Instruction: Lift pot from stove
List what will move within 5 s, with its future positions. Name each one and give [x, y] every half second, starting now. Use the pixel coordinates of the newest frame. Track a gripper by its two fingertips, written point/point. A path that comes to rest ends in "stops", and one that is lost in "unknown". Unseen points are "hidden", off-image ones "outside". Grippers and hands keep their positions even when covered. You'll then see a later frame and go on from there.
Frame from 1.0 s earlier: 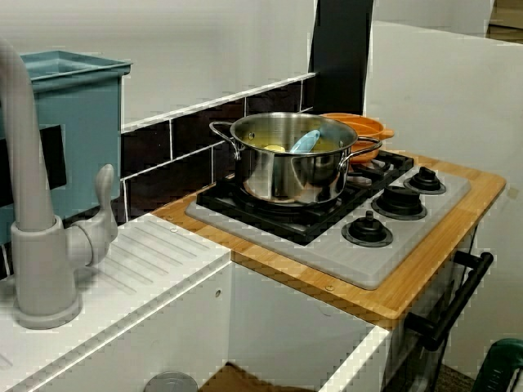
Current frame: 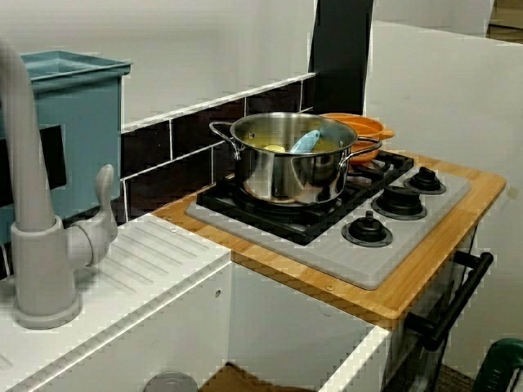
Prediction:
black robot gripper: outside outside [412, 51]/[433, 50] [397, 54]/[419, 54] [373, 60]/[395, 60] [371, 62]/[393, 63] [369, 65]/[391, 65] [367, 94]/[388, 93] [357, 113]/[377, 112] [349, 118]/[368, 117] [352, 124]/[369, 121]

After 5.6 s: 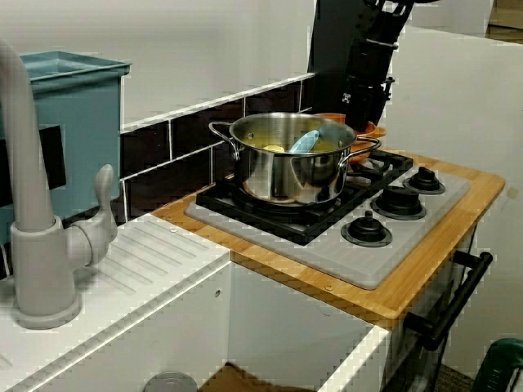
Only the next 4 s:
orange plastic pot: [340, 138] [343, 123] [347, 108] [352, 90] [359, 69] [365, 50] [365, 38] [366, 27] [366, 20]
black robot gripper: [355, 130]/[369, 127] [359, 114]/[372, 111] [363, 98]/[374, 95] [369, 79]/[379, 75] [376, 57]/[387, 54] [382, 38]/[392, 34] [383, 25]/[393, 22] [384, 13]/[394, 10] [384, 6]/[395, 2]

